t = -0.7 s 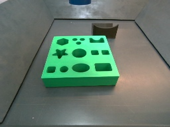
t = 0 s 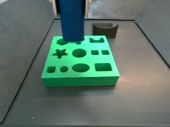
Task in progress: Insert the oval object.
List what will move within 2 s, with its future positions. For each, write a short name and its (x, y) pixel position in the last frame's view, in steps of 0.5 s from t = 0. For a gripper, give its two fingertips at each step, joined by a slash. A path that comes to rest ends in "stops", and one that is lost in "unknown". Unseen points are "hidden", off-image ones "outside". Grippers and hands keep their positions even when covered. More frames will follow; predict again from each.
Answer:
blue oval peg: (73, 18) (77, 37) (79, 51) (83, 58) (80, 64)
robot gripper: (57, 16)/(86, 16) (64, 37)/(90, 39) (67, 51)/(90, 53) (73, 59)/(93, 61) (70, 65)/(89, 68)

